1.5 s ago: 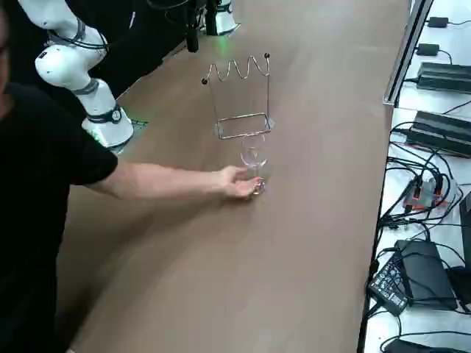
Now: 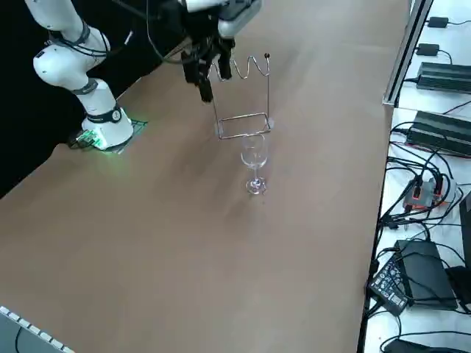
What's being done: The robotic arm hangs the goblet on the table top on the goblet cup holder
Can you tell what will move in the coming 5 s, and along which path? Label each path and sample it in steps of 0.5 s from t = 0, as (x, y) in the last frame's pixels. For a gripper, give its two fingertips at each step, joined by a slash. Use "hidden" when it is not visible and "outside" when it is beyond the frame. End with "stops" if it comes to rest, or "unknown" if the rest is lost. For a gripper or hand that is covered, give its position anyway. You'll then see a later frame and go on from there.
black two-finger gripper: (208, 101)/(226, 79) (220, 139)/(228, 114) (232, 177)/(231, 150) (240, 191)/(231, 166) (245, 198)/(232, 175) (250, 204)/(232, 184) (255, 200)/(236, 184) (259, 194)/(240, 180) (263, 187)/(245, 176) (267, 180)/(250, 172) (268, 177)/(255, 171)

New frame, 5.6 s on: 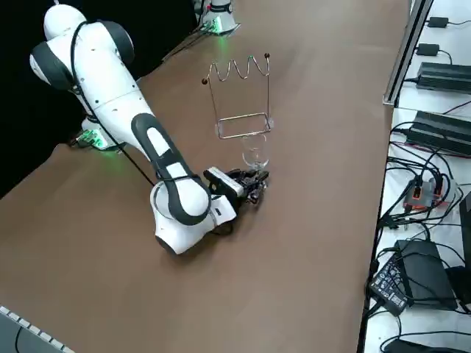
clear glass goblet: (256, 163) (263, 164) (271, 161) (278, 156) (278, 146) (271, 130) (265, 114) (262, 110) (261, 105) (262, 101) (259, 101)
black two-finger gripper: (267, 174)/(261, 171) (270, 174)/(264, 171) (273, 170)/(268, 165) (269, 159)/(265, 153) (262, 141)/(261, 136) (260, 120)/(261, 115) (258, 98)/(261, 95) (255, 91)/(260, 89) (254, 85)/(259, 83) stops

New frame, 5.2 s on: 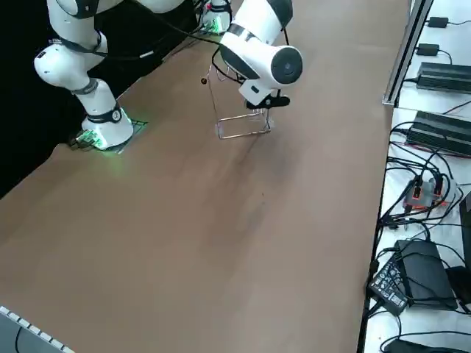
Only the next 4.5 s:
black two-finger gripper: (252, 82)/(257, 80) (252, 75)/(257, 74) (248, 76)/(260, 72) (244, 76)/(263, 70) (243, 76)/(263, 66) (244, 74)/(263, 61) (244, 73)/(263, 56) (231, 56)/(250, 39) (218, 38)/(238, 23) outside

